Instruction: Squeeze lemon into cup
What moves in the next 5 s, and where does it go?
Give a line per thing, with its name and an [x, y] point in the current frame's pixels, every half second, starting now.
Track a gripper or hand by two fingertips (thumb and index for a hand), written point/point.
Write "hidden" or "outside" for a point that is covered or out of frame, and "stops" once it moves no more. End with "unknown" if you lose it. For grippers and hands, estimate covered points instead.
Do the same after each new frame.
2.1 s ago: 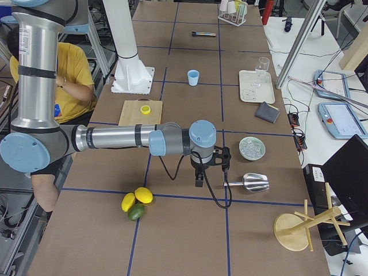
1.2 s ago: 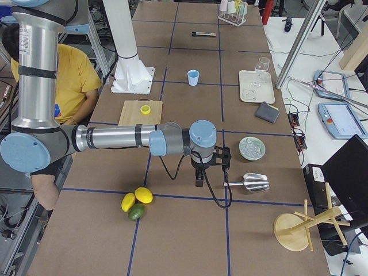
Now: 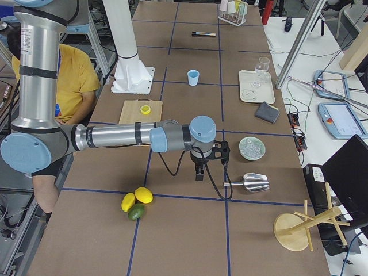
hand on the right: [62, 123]/[59, 128] outside outside outside outside [55, 138]/[55, 144] outside outside outside [56, 140]/[56, 147] outside
robot's right gripper: [199, 158]/[199, 177] [193, 137]/[194, 155] [180, 115]/[179, 129] [158, 103]/[156, 115] [146, 100]/[143, 111] [146, 103]/[143, 114] [147, 105]/[144, 116] [147, 105]/[144, 115] [147, 105]/[144, 116] [147, 107]/[145, 115] [148, 106]/[146, 113]

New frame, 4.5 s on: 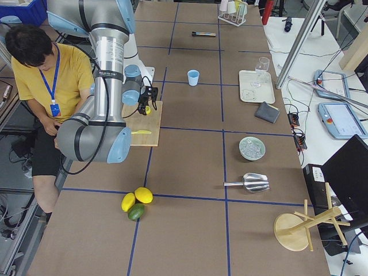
yellow lemon slice: [147, 109] [147, 108] [148, 107] [151, 104] [157, 98] [163, 92] [173, 83] [185, 74] [191, 70] [194, 70] hidden
hand on the left: [61, 125]/[59, 131] [61, 124]/[59, 130] [60, 123]/[59, 129] [61, 123]/[59, 129] [62, 123]/[60, 129] [62, 124]/[61, 130] [63, 124]/[62, 130] [63, 125]/[62, 131] [62, 129]/[61, 134] [59, 141]/[58, 145] [60, 141]/[59, 145]
robot's right gripper: [147, 107]/[145, 114] [148, 106]/[146, 113] [149, 106]/[147, 113] [149, 104]/[147, 111] [152, 99]/[150, 106] [161, 92]/[158, 99] [174, 79]/[171, 86] [187, 71]/[184, 77] [192, 68]/[189, 74] [194, 67]/[191, 73] [196, 67]/[192, 74]

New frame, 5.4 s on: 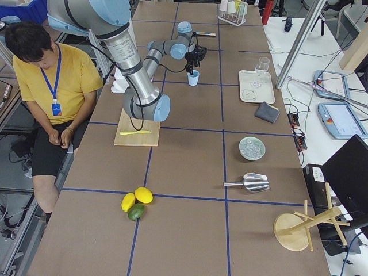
hand on the left: [60, 140]/[59, 145] [60, 141]/[59, 145] [59, 141]/[58, 145] [59, 141]/[57, 146] [59, 141]/[56, 146] [58, 140]/[55, 146] [59, 141]/[56, 146] [59, 140]/[56, 146] [60, 135]/[58, 141] [64, 130]/[64, 135] [68, 125]/[69, 129]
hand on the right: [62, 141]/[63, 147] [60, 140]/[60, 146] [57, 139]/[58, 146] [54, 138]/[56, 145] [51, 136]/[55, 145] [48, 134]/[55, 145] [49, 134]/[55, 146] [49, 134]/[56, 146] [49, 130]/[54, 141] [50, 125]/[52, 133] [50, 119]/[51, 126]
robot's left gripper: outside outside [209, 9]/[205, 12] [209, 22]/[206, 26] [212, 27]/[211, 31] [209, 31]/[208, 36] [207, 34]/[206, 38] [207, 34]/[206, 37] [208, 34]/[207, 36] [209, 30]/[208, 32] [208, 36]/[206, 38]
robot's right gripper: [196, 67]/[192, 74] [195, 66]/[191, 75] [195, 72]/[190, 83] [194, 81]/[190, 93] [194, 82]/[190, 93] [194, 82]/[190, 93] [194, 81]/[190, 93] [194, 81]/[190, 93] [194, 81]/[190, 93] [195, 82]/[190, 94] [196, 85]/[191, 97]

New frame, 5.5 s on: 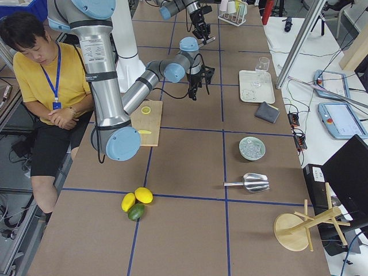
metal muddler with black tip: [205, 43] [202, 49] [199, 53] hidden hidden hidden hidden [201, 51] [209, 45] [214, 39] [209, 37]
hand on the right: [50, 113]/[49, 118] [55, 115]/[54, 120] [59, 117]/[59, 122] [59, 117]/[58, 122] [59, 117]/[58, 122] [57, 107]/[56, 111] [53, 76]/[49, 77] [51, 58]/[46, 57] [51, 57]/[46, 56] [51, 57]/[47, 55] outside
robot's left gripper: [209, 43]/[206, 44] [207, 47]/[204, 49] [203, 54]/[201, 56] [203, 59]/[200, 61] [200, 65]/[198, 67] [199, 66]/[197, 68] [200, 58]/[197, 60] [210, 42]/[207, 44] [220, 39]/[218, 41] [219, 36]/[218, 37] [211, 31]/[211, 33]
robot's right gripper: [200, 88]/[195, 100] [202, 96]/[197, 108] [201, 98]/[197, 111] [201, 98]/[197, 111] [201, 98]/[196, 111] [201, 98]/[197, 111] [201, 98]/[197, 111] [201, 99]/[197, 111] [201, 100]/[197, 113] [201, 107]/[198, 120] [200, 115]/[197, 128]

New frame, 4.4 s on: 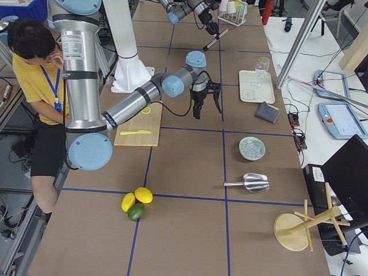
metal muddler with black tip: [215, 40] [210, 37] [205, 35] [201, 33] stops
robot's left gripper: [221, 37]/[219, 39] [213, 31]/[213, 32] [206, 33]/[205, 35] stops
robot's right gripper: [201, 105]/[198, 118] [200, 113]/[198, 127] stops

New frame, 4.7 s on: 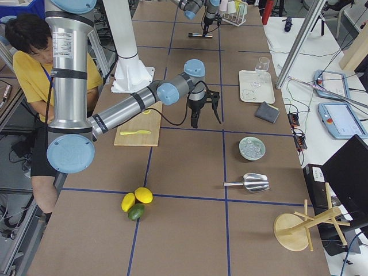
robot's left gripper: [203, 33]/[203, 36] [204, 32]/[203, 36] [210, 24]/[209, 28] [217, 1]/[215, 5] outside outside outside outside outside stops
robot's right gripper: [198, 113]/[195, 127] [198, 113]/[195, 127] [199, 117]/[197, 132] [198, 140]/[197, 157] [193, 151]/[194, 170] [190, 154]/[191, 174] [189, 158]/[190, 177] stops

